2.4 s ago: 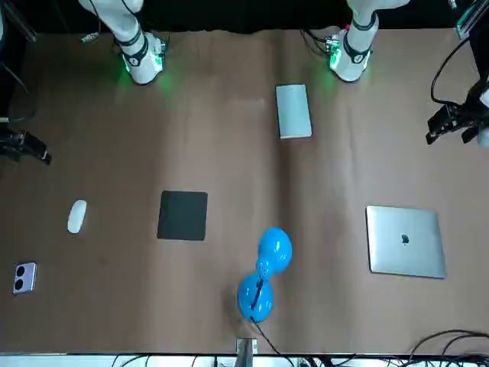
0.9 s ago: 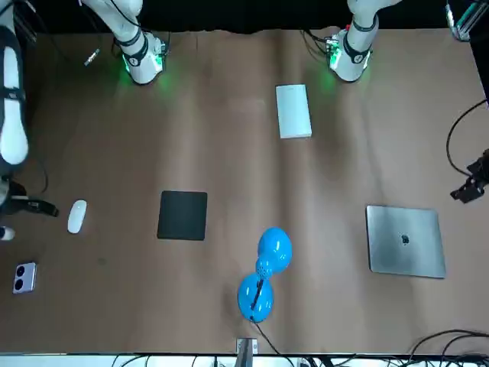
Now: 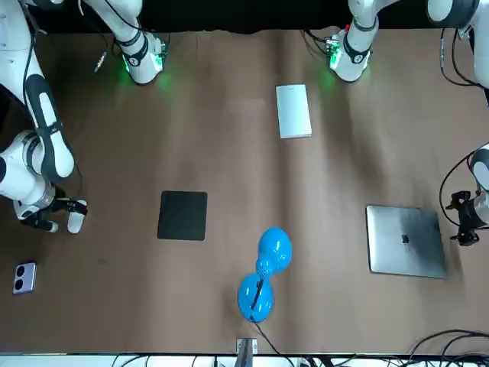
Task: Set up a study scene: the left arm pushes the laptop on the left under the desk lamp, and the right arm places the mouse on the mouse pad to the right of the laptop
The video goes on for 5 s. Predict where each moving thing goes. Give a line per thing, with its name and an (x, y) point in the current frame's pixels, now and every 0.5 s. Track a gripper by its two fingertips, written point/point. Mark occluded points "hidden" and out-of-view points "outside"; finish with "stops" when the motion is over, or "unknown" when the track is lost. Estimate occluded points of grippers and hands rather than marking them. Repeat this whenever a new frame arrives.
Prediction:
white computer mouse: (77, 216) (77, 216) (77, 216) (75, 224) (96, 233) (136, 234) (168, 228) (174, 226) stops
silver laptop: (406, 242) (406, 242) (406, 242) (404, 242) (394, 241) (379, 241) (359, 239) (340, 235) (322, 235) (302, 233) (286, 232)
left gripper: (86, 213)/(58, 210) (86, 213)/(62, 211) (86, 214)/(66, 212) (84, 220)/(66, 218) (106, 228)/(87, 225) (146, 228)/(127, 226) (176, 222)/(160, 220) (183, 219)/(166, 218) (185, 218)/(170, 217) (184, 220)/(162, 218) (156, 222)/(131, 220)
right gripper: (447, 207)/(452, 239) (445, 214)/(450, 244) (443, 221)/(449, 249) (439, 226)/(445, 255) (429, 228)/(433, 258) (415, 229)/(418, 259) (395, 228)/(397, 259) (378, 225)/(376, 256) (358, 223)/(358, 255) (337, 219)/(338, 250) (321, 216)/(322, 247)

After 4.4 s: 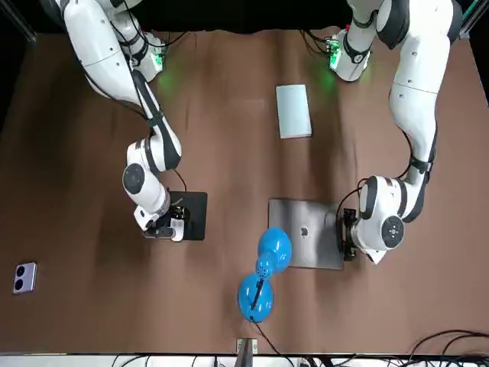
silver laptop: (306, 233) (289, 232) (274, 232) (263, 230) (252, 228) (245, 226) stops
left gripper: (189, 219)/(167, 217) (165, 223)/(141, 221) (110, 213)/(83, 212) (86, 198)/(56, 197) (66, 183)/(34, 181) (56, 174)/(23, 172) stops
right gripper: (341, 219)/(342, 251) (324, 217)/(325, 248) (309, 212)/(311, 245) (298, 208)/(300, 240) (287, 204)/(290, 235) (285, 202)/(288, 235) (297, 205)/(300, 241) (327, 210)/(332, 239) (363, 210)/(370, 228) (396, 206)/(407, 215) (415, 183)/(440, 189)

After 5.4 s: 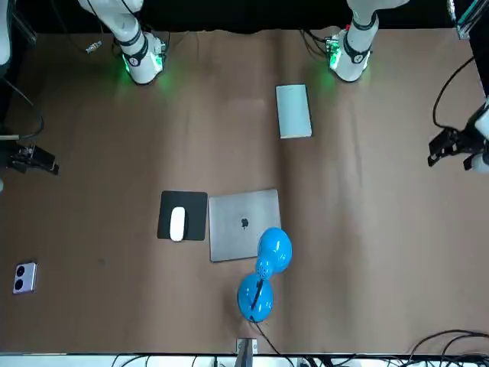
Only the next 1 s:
right gripper: (429, 165)/(466, 169) (433, 134)/(474, 139) (432, 129)/(471, 131)

